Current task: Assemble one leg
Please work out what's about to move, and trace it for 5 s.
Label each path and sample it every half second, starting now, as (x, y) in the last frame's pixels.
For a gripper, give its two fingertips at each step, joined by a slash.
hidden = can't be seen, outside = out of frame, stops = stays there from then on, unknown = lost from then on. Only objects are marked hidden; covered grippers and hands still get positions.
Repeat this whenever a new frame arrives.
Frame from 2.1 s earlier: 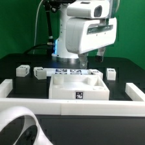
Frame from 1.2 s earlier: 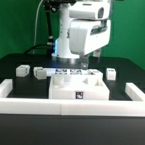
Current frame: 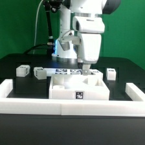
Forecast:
white square tabletop: (79, 87) (79, 87) (79, 87) (79, 87) (79, 87) (81, 87) (84, 88) (96, 91) (103, 93) (104, 93) (104, 93)
gripper: (84, 75)/(80, 69) (84, 76)/(80, 70) (84, 74)/(81, 69) (82, 84)/(79, 78) (81, 83)/(79, 79) (80, 81)/(80, 81) (81, 82)/(81, 81) (98, 85)/(98, 85) (103, 87)/(103, 87) (104, 90)/(101, 85) (104, 91)/(101, 84)

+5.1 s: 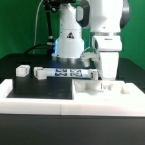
gripper: (105, 90)/(101, 84) (105, 68)/(103, 65) (102, 70)/(105, 67) (102, 69)/(114, 67) (99, 70)/(116, 68) (103, 70)/(122, 69) (102, 70)/(121, 69) (104, 67)/(123, 67) (105, 68)/(123, 68) (104, 72)/(122, 73) (105, 73)/(122, 73)

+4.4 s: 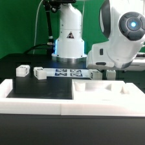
white table leg with tags: (111, 74) (111, 74) (112, 74) (112, 73) (113, 67) (114, 59) (113, 62) (112, 64) (113, 63) (115, 60) (118, 61)
gripper: (104, 71)/(122, 72) (105, 72)/(122, 73) (103, 75)/(121, 75) (108, 75)/(116, 75) (110, 68)/(118, 68) (110, 59)/(119, 58) (109, 60)/(117, 59) (108, 62)/(118, 61) (110, 55)/(120, 54) (109, 56)/(119, 55) (113, 55)/(123, 54)

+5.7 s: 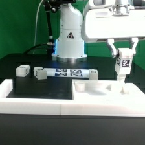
white table leg with tags: (123, 64) (126, 66) (129, 72) (130, 78) (130, 82) (130, 84) (130, 84) stops
gripper: (119, 57)/(130, 57) (117, 59)/(128, 59) (125, 64)/(136, 64) (124, 71)/(135, 70) (124, 77)/(135, 76) (125, 78)/(136, 77) (118, 78)/(142, 77) (118, 74)/(143, 72) (119, 77)/(144, 74) (117, 77)/(142, 73) (124, 76)/(135, 74)

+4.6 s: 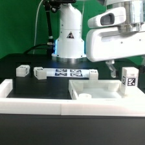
white square tabletop: (102, 93) (103, 93) (106, 94) stops
white table leg with tags: (130, 84) (129, 83) (129, 84) (130, 84) (131, 85) (132, 85) stops
gripper: (117, 77)/(142, 73) (124, 76)/(135, 74) (124, 76)/(136, 76) (126, 76)/(135, 77) (123, 76)/(138, 77) (118, 78)/outside (119, 80)/outside (122, 79)/(143, 79) (127, 79)/(139, 79) (127, 79)/(140, 81) (128, 79)/(138, 82)

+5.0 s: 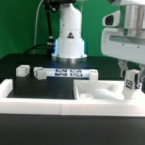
gripper: (128, 79)/(138, 82) (127, 79)/(136, 82) (120, 78)/(144, 83) (121, 79)/outside (122, 80)/outside (127, 80)/(142, 79) (128, 80)/(140, 80) (129, 80)/(141, 82) (131, 79)/(139, 82) (129, 78)/(142, 84) (125, 77)/outside

